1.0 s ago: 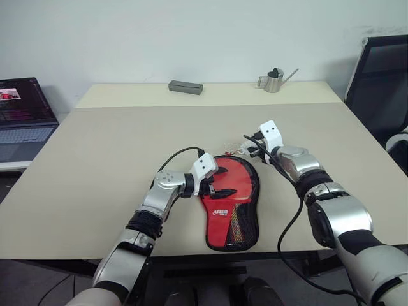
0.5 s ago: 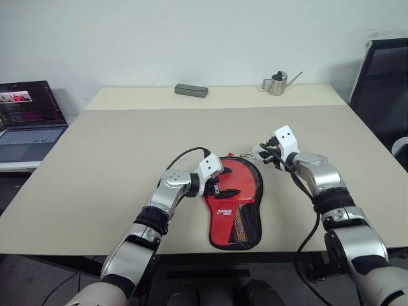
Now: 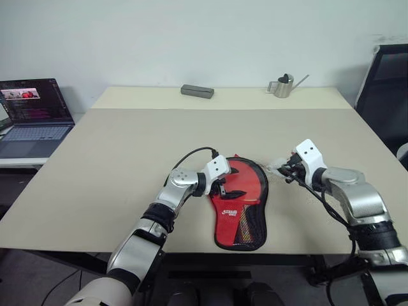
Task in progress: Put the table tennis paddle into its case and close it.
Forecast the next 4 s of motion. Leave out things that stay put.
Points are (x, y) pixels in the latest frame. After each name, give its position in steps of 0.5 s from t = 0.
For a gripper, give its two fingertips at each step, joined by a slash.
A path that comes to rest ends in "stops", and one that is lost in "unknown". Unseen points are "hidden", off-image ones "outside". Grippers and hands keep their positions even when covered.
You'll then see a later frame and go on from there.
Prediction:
red and black paddle case: (239, 203) (243, 205) (246, 207) (248, 209) (250, 212) (250, 214) (250, 214) (243, 211) (243, 211)
white plush zipper charm: (278, 167) (291, 205) (292, 240) (291, 279) (291, 302) (269, 281) (262, 275) (255, 274) (258, 278)
left gripper: (247, 193)/(239, 171) (251, 195)/(243, 173) (254, 197)/(247, 175) (256, 198)/(249, 176) (259, 199)/(252, 177) (258, 198)/(251, 176) (258, 198)/(251, 175) (238, 202)/(232, 179) (198, 193)/(187, 171)
right gripper: (277, 170)/(280, 164) (289, 209)/(293, 202) (291, 248)/(293, 236) (293, 287)/(291, 272) (293, 305)/(294, 297) (274, 305)/(272, 298) (275, 263)/(273, 241) (267, 192)/(270, 178) (266, 164)/(270, 155)

